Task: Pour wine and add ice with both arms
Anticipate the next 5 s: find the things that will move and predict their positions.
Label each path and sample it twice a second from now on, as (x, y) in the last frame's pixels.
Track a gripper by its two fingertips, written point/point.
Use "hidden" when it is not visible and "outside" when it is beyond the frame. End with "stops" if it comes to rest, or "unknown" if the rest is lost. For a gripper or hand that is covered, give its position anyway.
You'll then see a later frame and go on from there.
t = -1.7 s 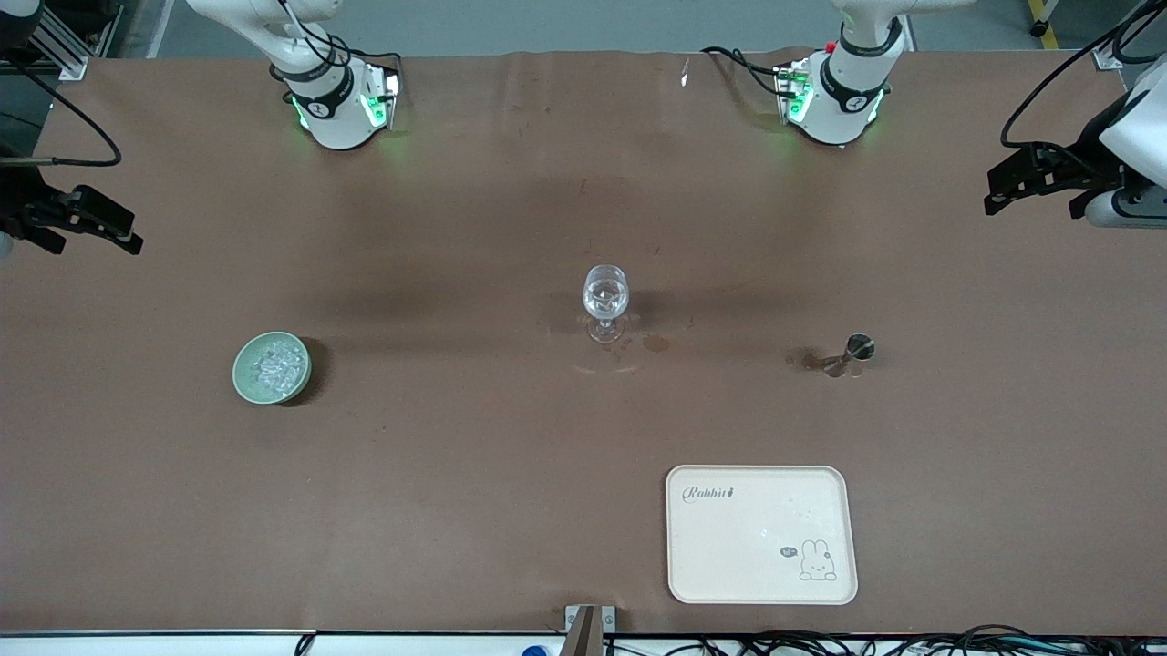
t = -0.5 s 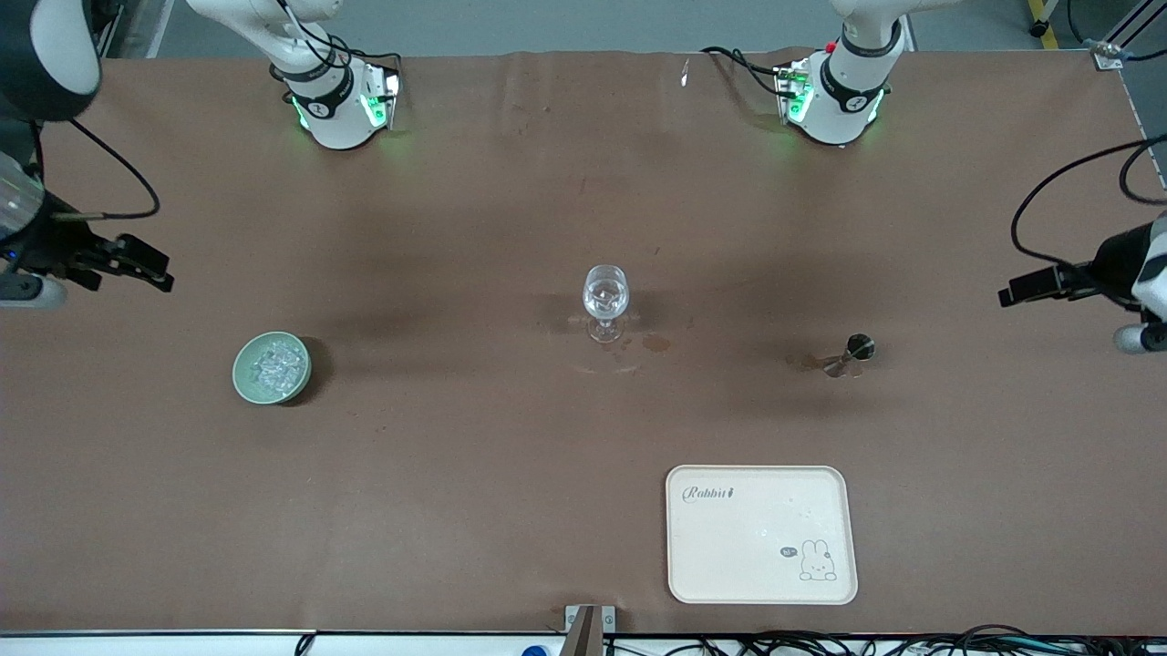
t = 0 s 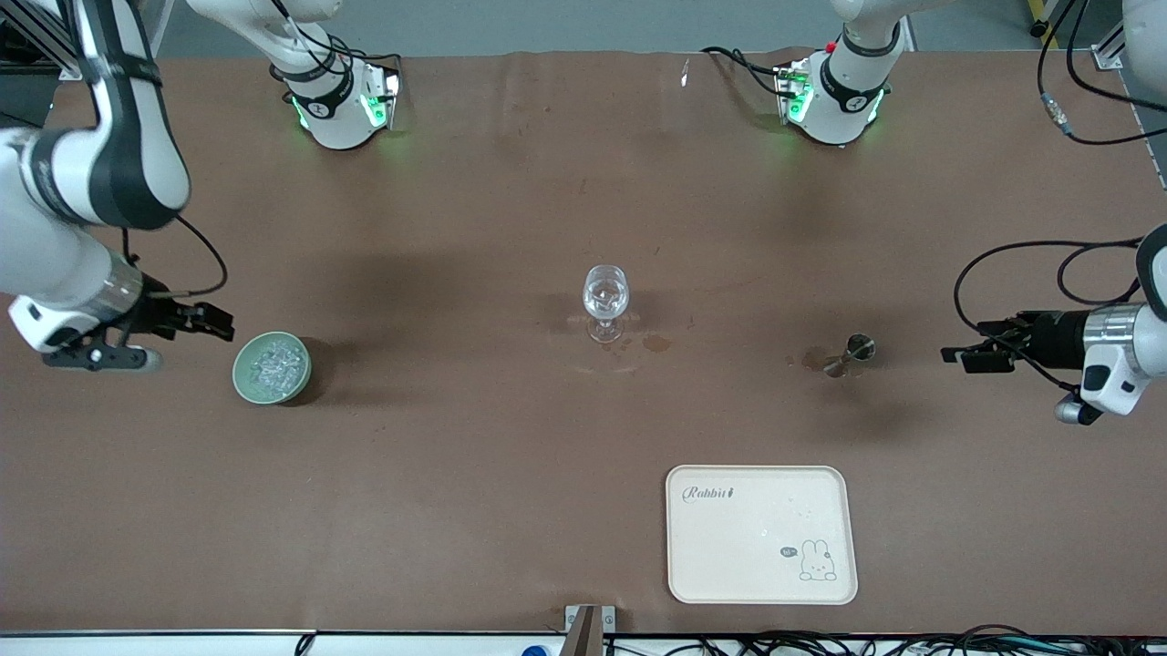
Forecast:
metal jigger: (850, 355) (850, 355) (850, 355) (850, 355) (849, 355) (846, 354) (835, 350) (797, 337) (709, 310) (655, 284) (631, 271)
clear ice cube: (279, 366) (279, 366) (279, 366) (279, 366) (277, 365) (247, 359) (168, 334) (109, 257) (100, 243) stops
robot's left gripper: (945, 354)/(978, 330) (915, 369)/(930, 336) (882, 380)/(889, 342) (856, 378)/(861, 341) (841, 372)/(845, 342) (836, 365)/(838, 348) (823, 358)/(825, 348) (786, 345)/(789, 335) (696, 322)/(699, 310) (634, 294)/(638, 283) (637, 289)/(641, 278)
robot's right gripper: (172, 334)/(226, 335) (229, 355)/(272, 356) (251, 359)/(283, 360) (257, 360)/(287, 361) (264, 362)/(279, 363) (238, 362)/(253, 362) (160, 333)/(178, 333) (97, 244)/(118, 245) (89, 235)/(111, 235) stops

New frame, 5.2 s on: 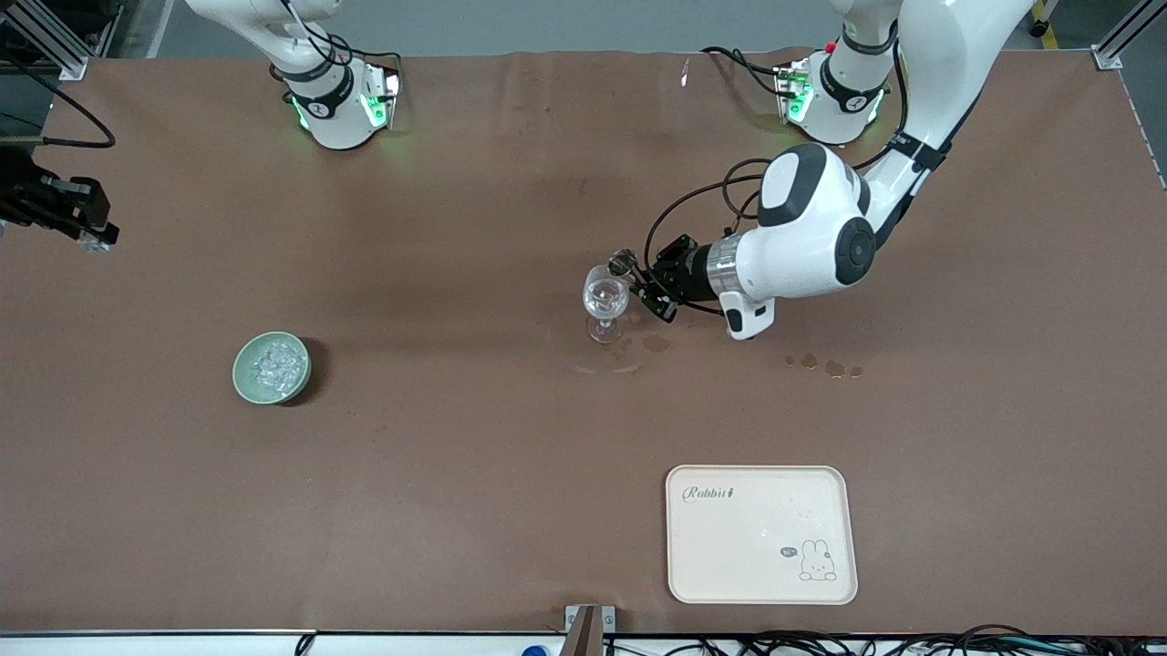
metal jigger: (629, 272) (635, 279) (633, 281) (629, 281) (622, 288) (661, 325) (742, 385) (824, 445) (828, 479) (811, 498) (804, 505)
clear ice cube: (98, 244) (98, 244) (100, 243) (102, 242) (107, 241) (193, 248) (351, 261) (510, 274) (590, 288) (607, 285) (607, 284)
robot's left gripper: (633, 290)/(637, 279) (642, 296)/(646, 285) (641, 298)/(644, 287) (636, 296)/(638, 285) (640, 304)/(643, 293) (648, 327)/(650, 315) (745, 401)/(745, 387) (816, 456)/(814, 443) (825, 492)/(821, 479) (800, 510)/(796, 498) (798, 517)/(793, 505)
robot's right gripper: (89, 236)/(111, 236) (89, 236)/(111, 236) (90, 235)/(111, 235) (90, 235)/(112, 235) (91, 235)/(113, 235) (148, 238)/(169, 237) (355, 277)/(374, 277) (505, 267)/(523, 267) (579, 284)/(596, 282) (598, 278)/(615, 275) (596, 274)/(620, 269)

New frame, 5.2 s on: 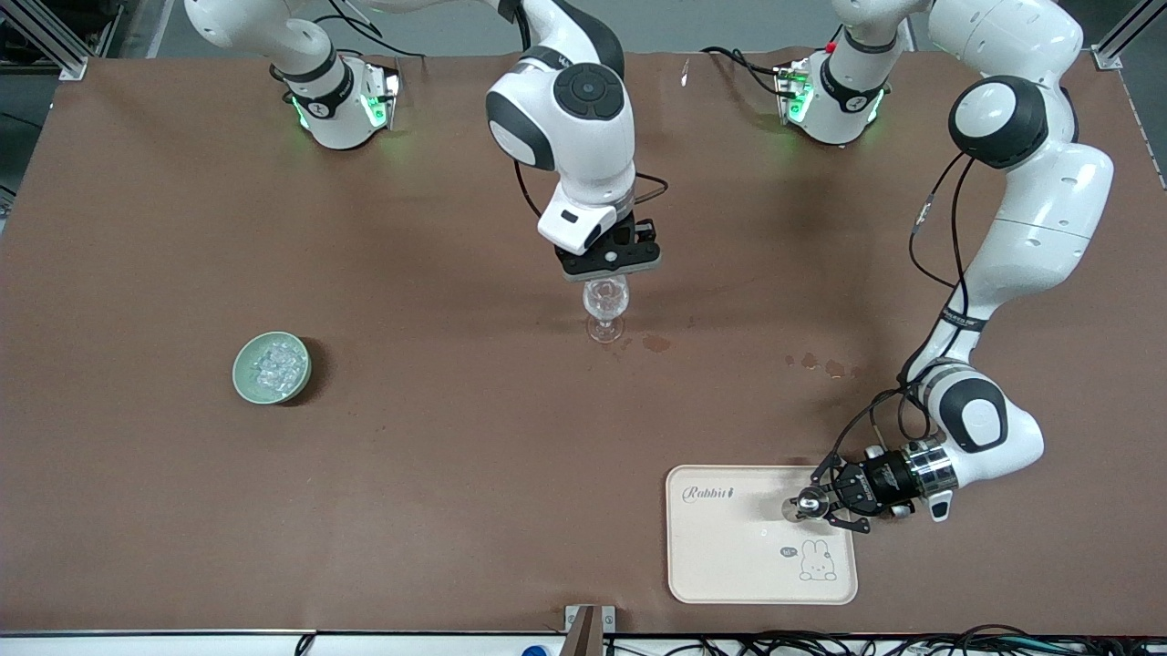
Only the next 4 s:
robot's left gripper: (798, 518)/(793, 506) (807, 531)/(791, 495) (867, 536)/(846, 479) (945, 510)/(931, 450) (996, 458)/(1001, 397) (1036, 387)/(1073, 341) (1040, 288)/(1116, 268) (998, 216)/(1076, 208) (997, 206)/(1075, 199)
robot's right gripper: (589, 274)/(626, 267) (548, 292)/(607, 286) (408, 307)/(474, 316) (235, 344)/(305, 346) (74, 346)/(147, 348) (19, 312)/(98, 316) outside/(65, 253) outside/(81, 220) (22, 224)/(103, 225)

